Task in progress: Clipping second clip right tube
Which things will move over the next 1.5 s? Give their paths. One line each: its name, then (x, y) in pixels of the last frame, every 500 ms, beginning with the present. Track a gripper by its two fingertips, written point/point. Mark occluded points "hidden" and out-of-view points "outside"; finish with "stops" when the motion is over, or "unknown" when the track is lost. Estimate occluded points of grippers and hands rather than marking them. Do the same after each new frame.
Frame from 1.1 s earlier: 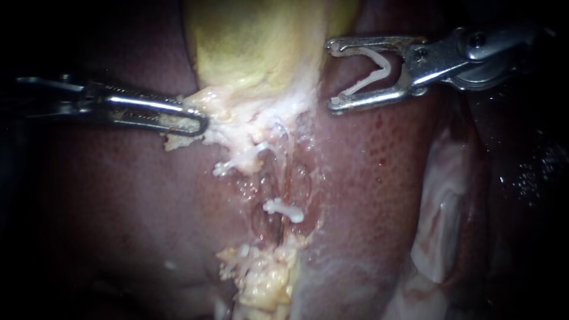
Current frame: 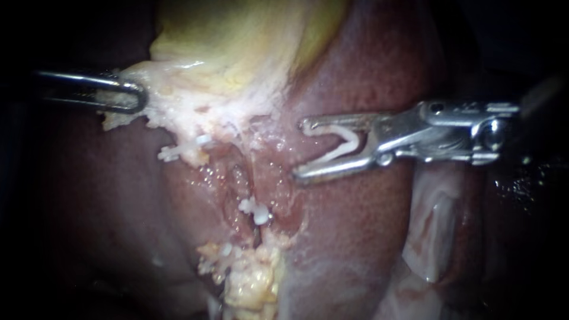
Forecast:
white surgical clip: (333, 145) (293, 192) (278, 199) (263, 205)
right gripper: (300, 125)/(294, 177) (266, 176)/(259, 220) (250, 185)/(244, 225) (234, 193)/(229, 230)

